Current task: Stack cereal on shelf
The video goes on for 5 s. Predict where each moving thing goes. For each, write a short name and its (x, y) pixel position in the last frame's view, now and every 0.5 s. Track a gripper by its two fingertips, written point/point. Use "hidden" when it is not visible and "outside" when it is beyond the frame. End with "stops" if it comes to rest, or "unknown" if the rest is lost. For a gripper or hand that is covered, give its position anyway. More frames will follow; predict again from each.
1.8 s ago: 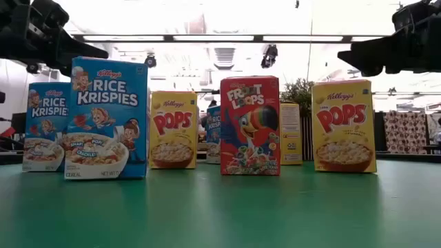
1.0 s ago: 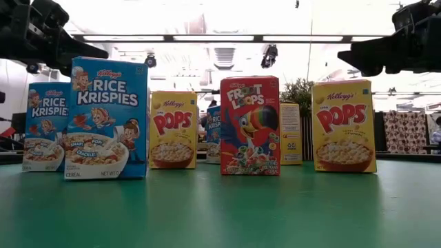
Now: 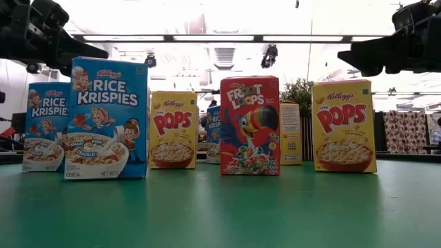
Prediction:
robot's left gripper: (106, 56)/(106, 56) (106, 56)/(106, 56) (106, 56)/(106, 56) (106, 56)/(106, 56) outside outside outside (110, 21)/(110, 21) (59, 40)/(55, 33) (78, 73)/(58, 63) (77, 88)/(56, 83)
robot's right gripper: (350, 49)/(338, 56) (350, 49)/(338, 56) (350, 49)/(338, 56) (350, 49)/(338, 55) (345, 40)/(336, 53) (346, 36)/(337, 50) (345, 37)/(337, 45) (345, 36)/(337, 45) (343, 30)/(339, 38) (347, 17)/(344, 24) (347, 16)/(345, 24)

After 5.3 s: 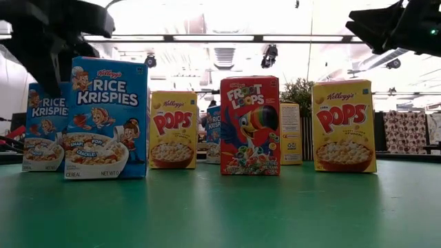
blue Rice Krispies box: (51, 127) (50, 127) (50, 124) (84, 79) (113, 68) (132, 88) hidden hidden hidden hidden hidden
robot's left gripper: (76, 101)/(57, 98) (75, 107)/(60, 106) (72, 107)/(61, 106) (95, 63)/(84, 60) (135, 36)/(128, 35) (145, 72)/(141, 72) (148, 99)/(146, 100) (145, 113)/(143, 113) (144, 113)/(141, 113) (144, 112)/(140, 113) (149, 97)/(146, 97)

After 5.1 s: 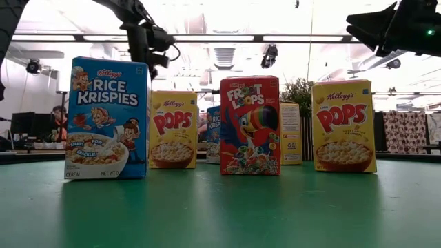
robot's left gripper: (147, 97)/(144, 97) (141, 106)/(138, 107) (142, 108)/(139, 109) (148, 96)/(146, 97) (137, 96)/(136, 96) (136, 98)/(136, 98) (134, 103)/(134, 103) (134, 103)/(134, 103) (138, 95)/(138, 95) (129, 109)/(129, 109) (129, 112)/(129, 112)

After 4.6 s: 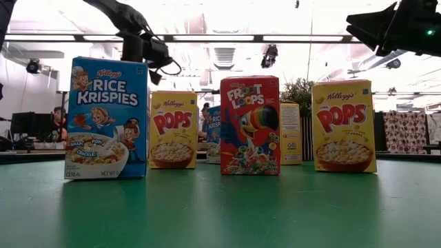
yellow Corn Pops box: (174, 130) (174, 130) (174, 130) (174, 130) (174, 130) (174, 130) (174, 130) (174, 130) (174, 130) (176, 126) (179, 103)
robot's left gripper: (129, 111)/(129, 111) (129, 112)/(129, 112) (129, 112)/(129, 112) (136, 101)/(136, 101) (171, 60)/(171, 60) (178, 53)/(178, 52) (181, 65)/(180, 56) (182, 95)/(181, 86) (178, 100)/(177, 95) (177, 100)/(176, 96) (182, 77)/(180, 72)
robot's right gripper: (345, 20)/(345, 28) (345, 20)/(345, 28) (345, 20)/(345, 28) (345, 20)/(345, 28) (346, 17)/(346, 26) (346, 18)/(344, 29) (343, 24)/(342, 36) (345, 19)/(344, 30) (347, 16)/(346, 26) (345, 19)/(344, 31) (344, 23)/(342, 34)

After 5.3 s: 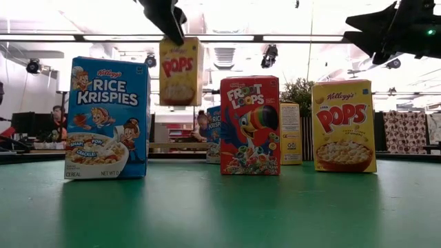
yellow Corn Pops box: (181, 72) (189, 79) (206, 105) (213, 115) (212, 117) (210, 119) stops
robot's left gripper: (184, 48)/(180, 45) (190, 60)/(189, 59) (206, 92)/(205, 92) (212, 98)/(213, 98) (210, 100)/(211, 100) (212, 102)/(213, 102) (210, 93)/(211, 93) (196, 90)/(195, 88) (196, 112)/(196, 112) (201, 114)/(202, 115) (186, 114)/(186, 114)

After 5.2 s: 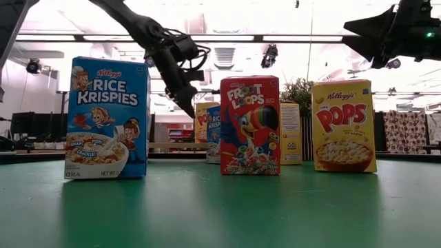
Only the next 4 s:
yellow Corn Pops box: (208, 122) (211, 123) (212, 123) (215, 123) stops
robot's left gripper: (193, 116)/(193, 116) (197, 116)/(198, 116) (193, 119)/(194, 119) (202, 113)/(202, 113) (209, 110)/(209, 110) (206, 109)/(207, 109) (193, 114)/(194, 114) (202, 110)/(202, 110) (202, 109)/(203, 109)

